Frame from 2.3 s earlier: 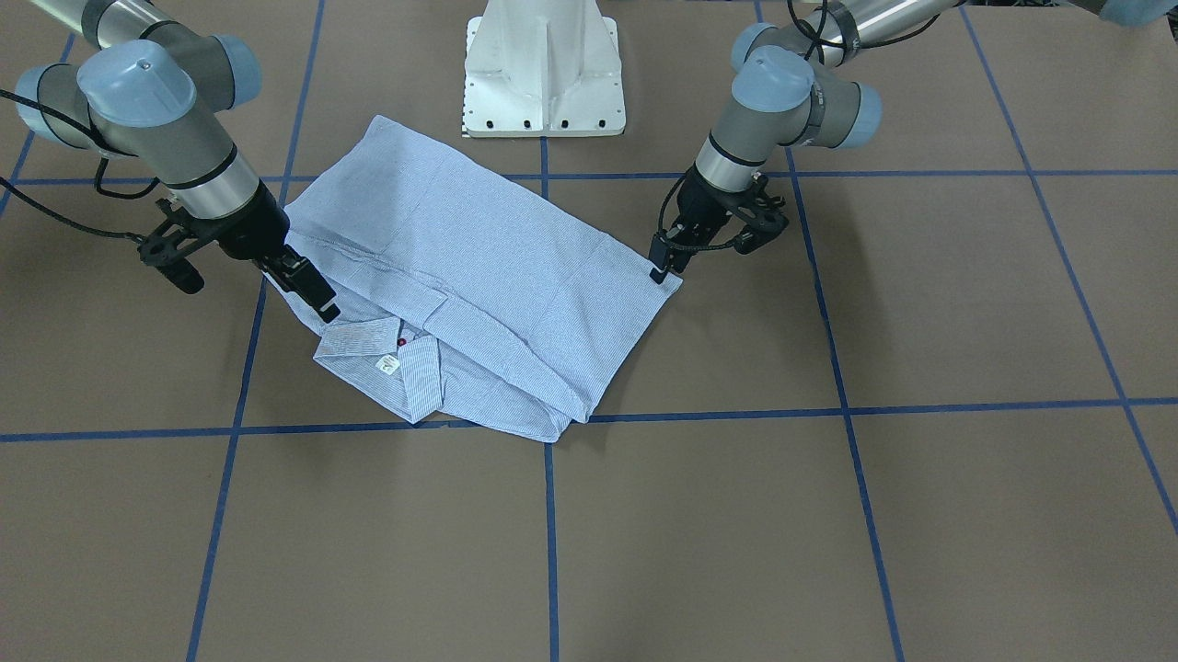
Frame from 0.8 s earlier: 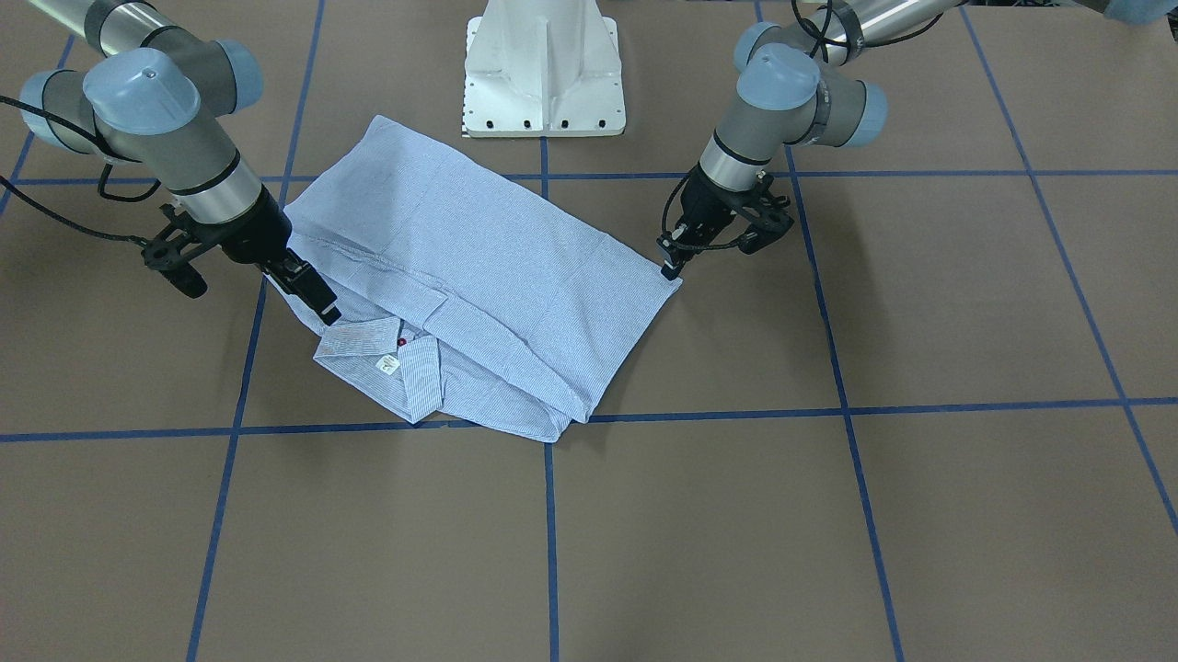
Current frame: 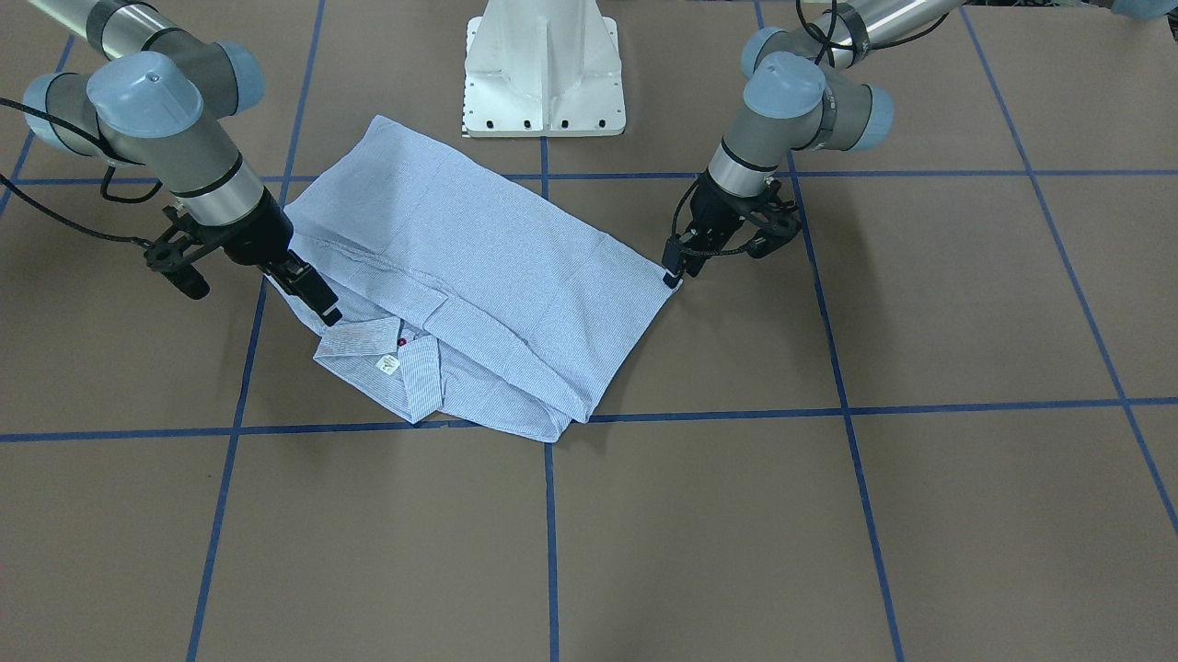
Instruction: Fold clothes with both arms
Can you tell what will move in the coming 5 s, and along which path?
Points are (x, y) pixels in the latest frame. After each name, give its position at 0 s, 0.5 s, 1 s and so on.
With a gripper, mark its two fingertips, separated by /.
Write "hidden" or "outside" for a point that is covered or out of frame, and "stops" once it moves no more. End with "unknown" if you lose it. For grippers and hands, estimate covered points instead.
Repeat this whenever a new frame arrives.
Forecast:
light blue striped shirt: (466, 287) (469, 289) (472, 292) (475, 294) (515, 341) (554, 386) stops
robot's left gripper: (688, 275)/(668, 286) (677, 275)/(660, 284) (662, 280)/(662, 280) (678, 298)/(678, 299) (721, 430)/(721, 430) (710, 531)/(710, 532) (702, 551)/(676, 559) (758, 510)/(730, 516) (772, 500)/(744, 505) stops
robot's right gripper: (335, 322)/(298, 293) (335, 321)/(298, 293) (336, 321)/(298, 292) (336, 321)/(299, 292) (344, 319)/(305, 291) (378, 313)/(337, 288) (418, 304)/(375, 283) (455, 282)/(415, 262) (488, 242)/(456, 221) (495, 220)/(463, 200) (492, 221)/(461, 201)

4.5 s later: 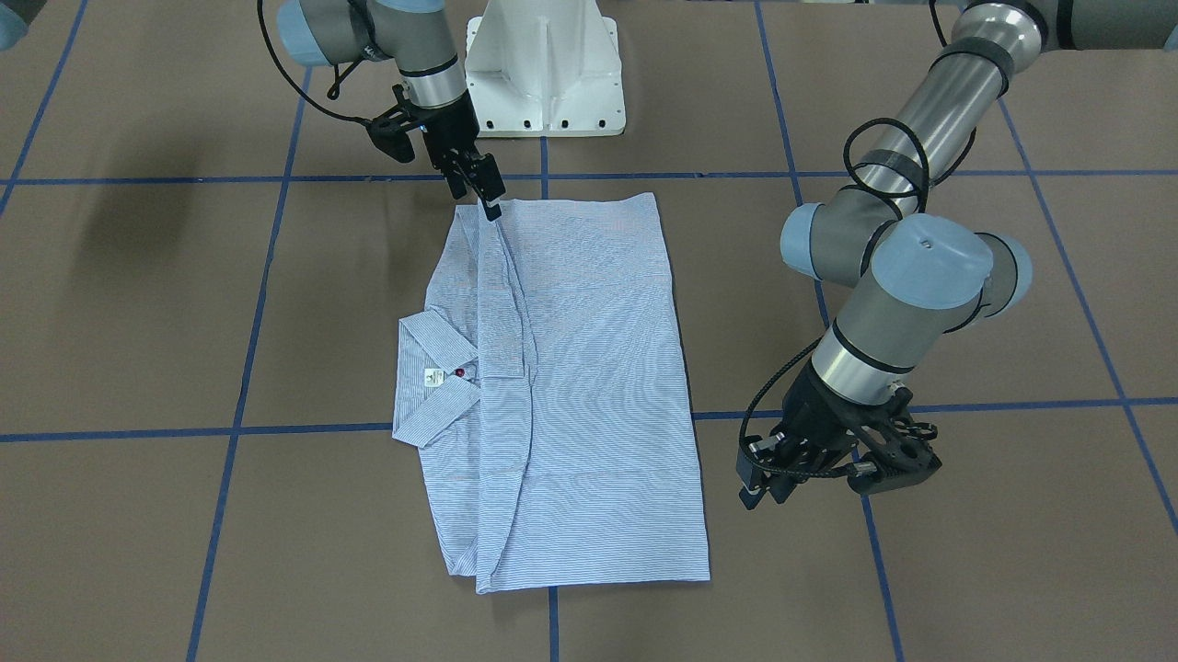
robot's left gripper: (774, 499)/(746, 505) (774, 499)/(746, 505) (775, 499)/(747, 504) (779, 494)/(752, 499) (780, 492)/(753, 497) (781, 492)/(753, 497) (791, 485)/(764, 490) (799, 477)/(773, 482) stops
robot's right gripper: (494, 220)/(462, 200) (492, 221)/(461, 201) (489, 221)/(467, 207) (481, 214)/(480, 213) (482, 214)/(481, 214) (511, 211)/(490, 199) (520, 205)/(474, 192) (506, 197)/(462, 200) (498, 215)/(471, 221) stops

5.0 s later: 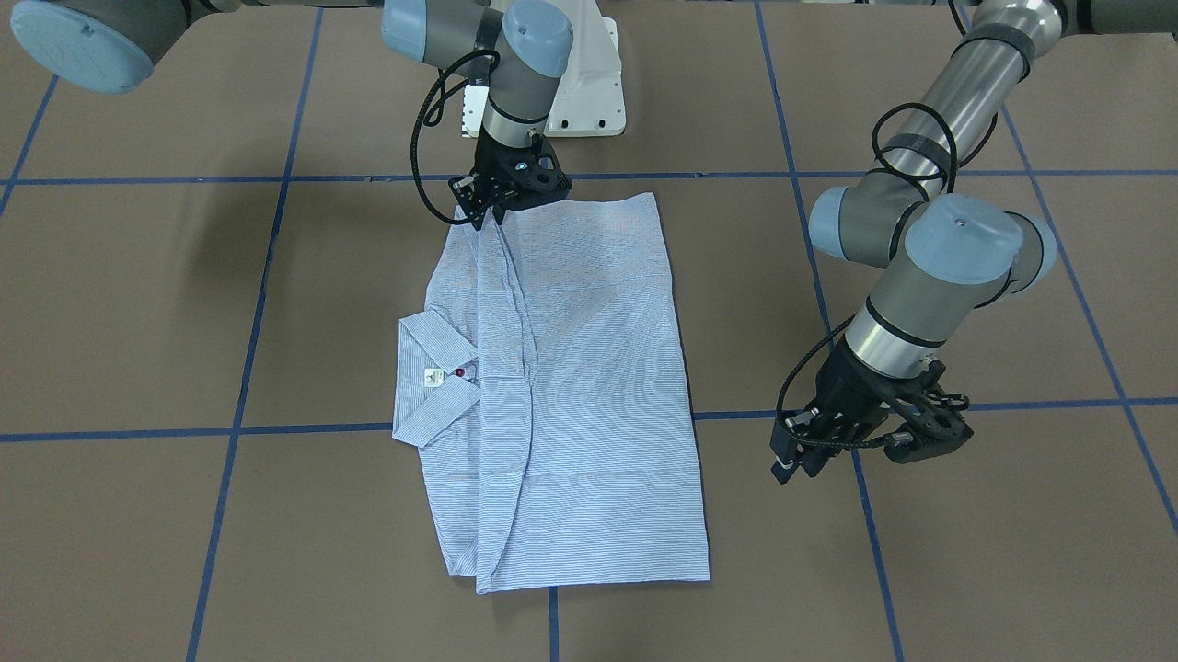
light blue striped shirt: (556, 393) (550, 387) (545, 380) (541, 376) (538, 371) stops
robot's left gripper: (806, 474)/(778, 479) (806, 473)/(779, 478) (806, 472)/(778, 478) (806, 472)/(777, 478) (806, 472)/(778, 478) (803, 469)/(774, 475) (799, 463)/(770, 468) (805, 454)/(776, 460) (813, 445)/(785, 449) stops
robot's right gripper: (495, 223)/(476, 228) (477, 227)/(477, 227) (438, 212)/(438, 212) (440, 203)/(437, 203) (450, 215)/(405, 219) (438, 239)/(378, 244) (418, 255)/(356, 262) (469, 264)/(407, 272) (496, 285)/(435, 292) (493, 281)/(435, 289) (479, 285)/(420, 292)

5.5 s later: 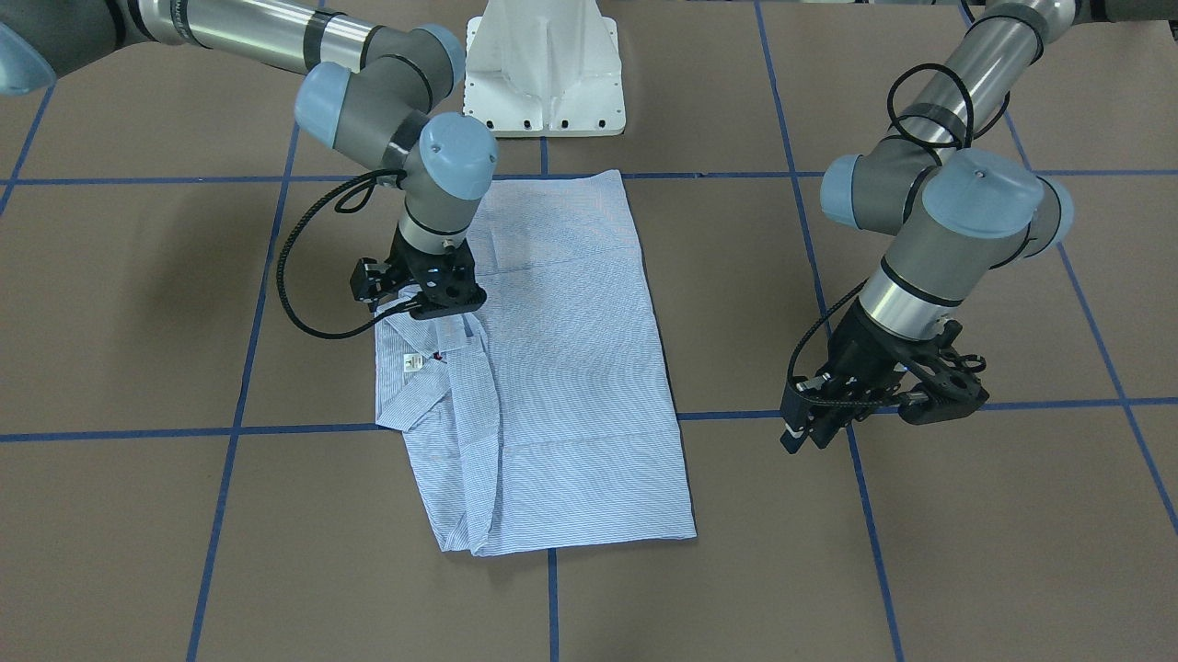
robot's left gripper: (815, 445)/(788, 449) (818, 441)/(790, 445) (817, 438)/(789, 442) (814, 434)/(786, 438) (814, 434)/(785, 438) (815, 435)/(786, 439) (813, 435)/(784, 439) (813, 434)/(784, 438) (814, 432)/(784, 436) (814, 430)/(785, 434) (811, 421)/(782, 425)
robot's right gripper: (436, 297)/(375, 307) (390, 290)/(326, 300) (389, 280)/(322, 282) (433, 243)/(369, 230) (467, 230)/(420, 203) (460, 235)/(428, 205) (459, 234)/(427, 205) (451, 234)/(420, 204) (451, 232)/(427, 209) (446, 226)/(437, 217) (444, 217)/(444, 217)

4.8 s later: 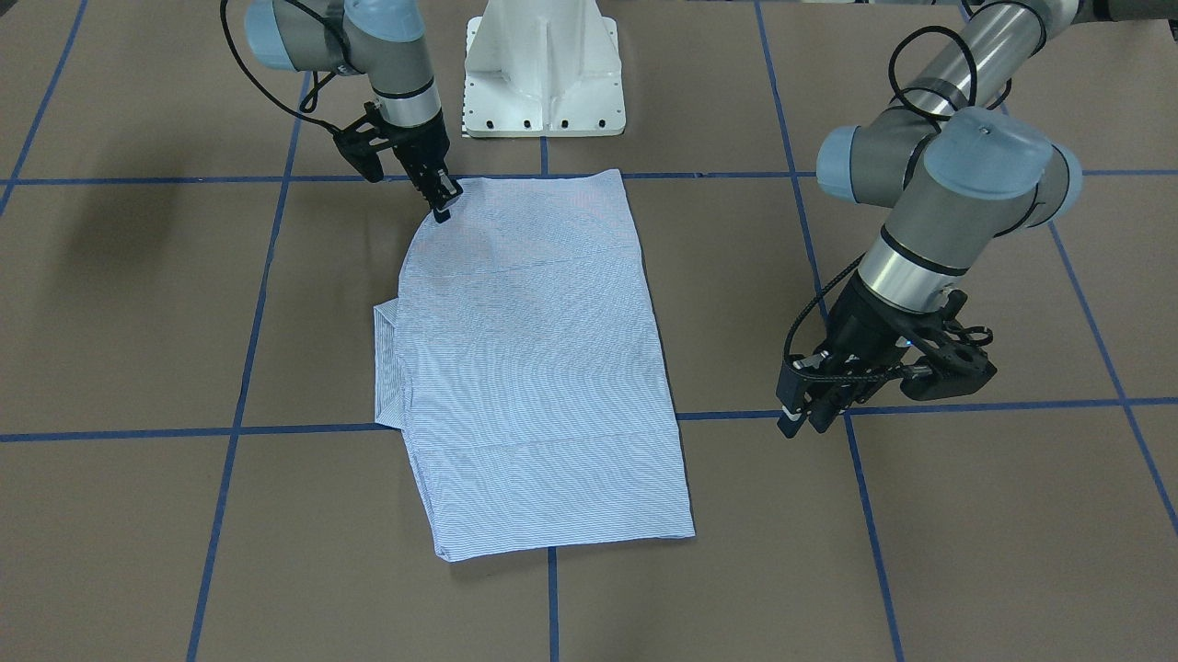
light blue striped shirt: (532, 368) (531, 364) (531, 359) (530, 355) (530, 355) (530, 354) (531, 343) (533, 337) (537, 370) (541, 404) (545, 434)
robot's left gripper: (814, 429)/(785, 433) (775, 366)/(750, 370) (691, 250)/(673, 254) (655, 189)/(638, 195) (633, 180)/(616, 187) (620, 182)/(617, 183) (603, 147)/(603, 147) (604, 154)/(604, 154) (633, 279)/(633, 279) (657, 410)/(657, 410) (704, 491)/(697, 496)
robot's right gripper: (443, 221)/(442, 220) (448, 206)/(448, 205) (451, 197)/(450, 196) (452, 196)/(451, 195) (453, 195)/(453, 194) (453, 194)/(453, 193) (451, 190)/(451, 190) (434, 200)/(433, 199) (432, 304)/(431, 303) (439, 431)/(438, 430) (438, 522)/(419, 502)

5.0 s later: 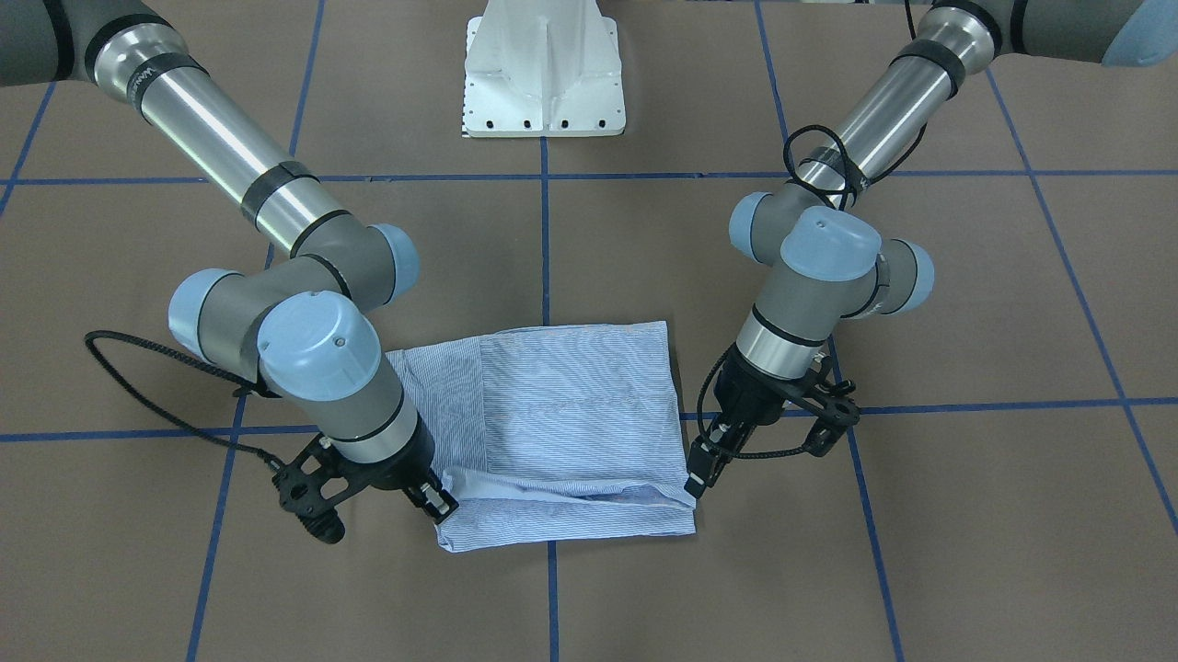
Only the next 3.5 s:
robot's left gripper: (698, 487)/(694, 490) (742, 489)/(708, 517) (810, 463)/(756, 470) (977, 438)/(909, 414) (1149, 396)/(1075, 360) outside outside outside
robot's right gripper: (442, 511)/(428, 495) (406, 570)/(355, 521) (337, 559)/(271, 532) (115, 541)/(31, 541) outside outside outside outside

